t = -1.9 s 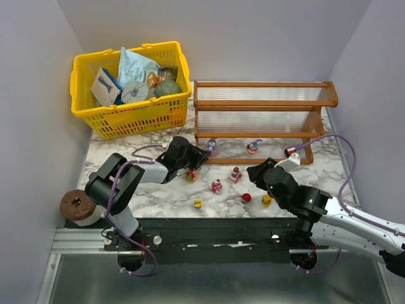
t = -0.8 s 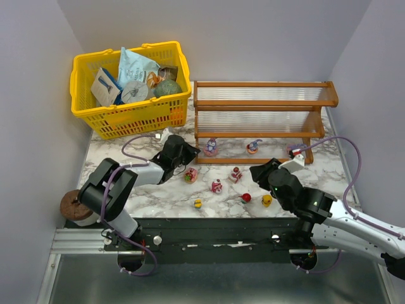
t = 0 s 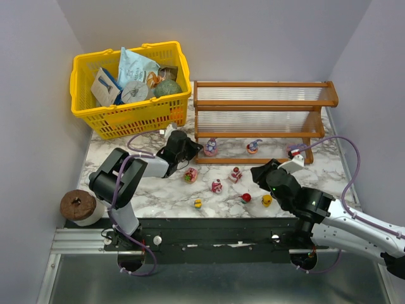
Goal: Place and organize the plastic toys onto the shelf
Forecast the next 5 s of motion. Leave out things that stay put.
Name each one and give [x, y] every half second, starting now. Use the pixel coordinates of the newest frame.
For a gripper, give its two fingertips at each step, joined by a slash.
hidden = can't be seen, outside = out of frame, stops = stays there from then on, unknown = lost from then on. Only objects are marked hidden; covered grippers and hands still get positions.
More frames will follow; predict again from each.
pink bear toy: [216, 186] [216, 186] [216, 186] [216, 186] [216, 186] [216, 186] hidden [218, 181] [228, 168] [251, 149] hidden
robot's left gripper: [201, 145]/[201, 145] [202, 148]/[202, 148] [201, 150]/[201, 150] [182, 146]/[186, 143] [147, 168]/[164, 162] [145, 170]/[164, 168] stops
robot's right gripper: [252, 168]/[258, 171] [253, 169]/[259, 172] [253, 169]/[259, 172] [243, 172]/[258, 173] [216, 184]/[231, 176] [210, 191]/[224, 181] [210, 189]/[220, 184] [213, 184]/[220, 181] [223, 169]/[231, 167] [251, 147]/[260, 147] [254, 137]/[263, 136]

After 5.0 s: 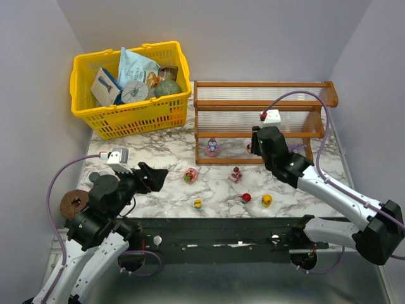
pink bear cake slice toy: [235, 175] [235, 175] [235, 175] [235, 175] [235, 175] [235, 175] [235, 175] [235, 175] [235, 175] [235, 174] [240, 160]
robot's right gripper: [254, 138]/[263, 137] [253, 128]/[262, 128] [253, 126]/[261, 125] [252, 125]/[261, 124] [249, 127]/[264, 124] [250, 126]/[269, 123] [235, 165]/[251, 159] [226, 174]/[241, 168] [230, 173]/[240, 169] [231, 170]/[238, 167] [238, 155]/[244, 153]

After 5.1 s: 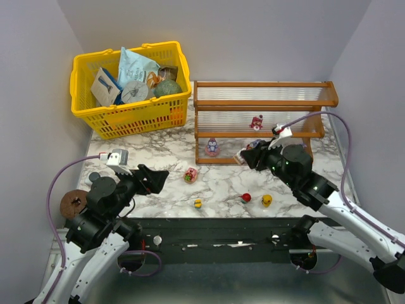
pink bear cake slice toy: [242, 156] [261, 148] hidden hidden hidden hidden hidden hidden [302, 123] stops
robot's right gripper: [243, 151]/[249, 149] [277, 141]/[286, 143] [302, 130]/[310, 133] [298, 122]/[306, 124] [298, 119]/[306, 121] [301, 118]/[308, 121] [301, 117]/[308, 120] [300, 117]/[310, 121] [298, 117]/[317, 125] [243, 149]/[261, 146] [190, 178]/[209, 172]

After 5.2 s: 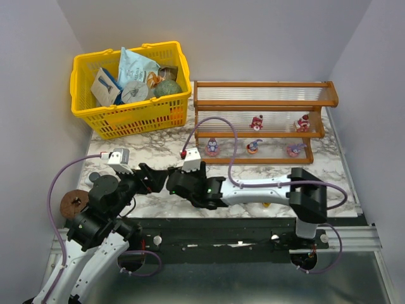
robot's left gripper: [149, 170]/[167, 170] [138, 177]/[158, 175] [126, 175]/[144, 168] stops
robot's right gripper: [173, 179]/[193, 176] [175, 174]/[193, 176] [184, 180]/[196, 181] [184, 179]/[201, 181] [185, 173]/[198, 175] [190, 172]/[197, 173] [192, 163]/[200, 163] [207, 142]/[215, 142] [212, 123]/[220, 123] [208, 120]/[215, 119] [207, 121]/[214, 120]

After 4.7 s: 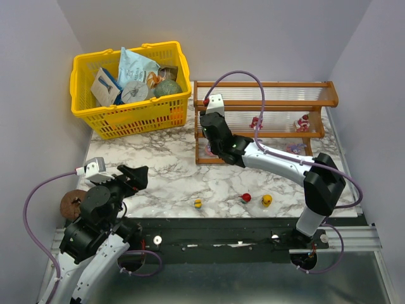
robot's left gripper: [127, 173]/[146, 166] [128, 173]/[146, 166] [128, 173]/[146, 166] [128, 173]/[146, 166] [137, 170]/[156, 166] [147, 168]/[166, 168] [145, 168]/[165, 167] [145, 168]/[165, 167] [145, 168]/[165, 167] [147, 167]/[167, 167] [149, 166]/[169, 167]
robot's right gripper: [206, 121]/[214, 120] [207, 121]/[215, 120] [206, 121]/[217, 119] [205, 118]/[221, 116] [214, 142]/[230, 139] [193, 206]/[211, 199] [187, 210]/[205, 207] [192, 204]/[205, 202] [194, 203]/[201, 202] [203, 187]/[211, 186] [254, 113]/[262, 114]

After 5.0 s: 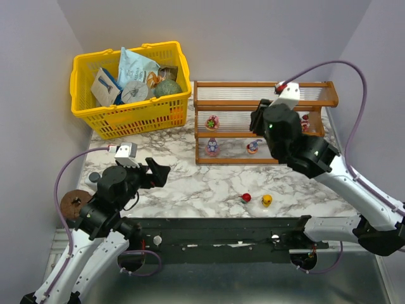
robot's left gripper: [149, 166]/[169, 167] [151, 167]/[170, 167] [150, 166]/[170, 167] [150, 166]/[170, 167] [150, 166]/[170, 167] [150, 166]/[170, 167] [155, 166]/[175, 168] [180, 160]/[199, 167] [216, 180]/[233, 194] [236, 186]/[250, 200] [239, 193]/[250, 205]
robot's right gripper: [254, 113]/[262, 114] [256, 80]/[264, 80] [254, 87]/[262, 86] [255, 89]/[262, 88] [254, 91]/[266, 90] [249, 91]/[271, 88] [265, 93]/[289, 91] [276, 133]/[297, 137] [282, 147]/[303, 154] [283, 152]/[304, 158] [288, 157]/[310, 163]

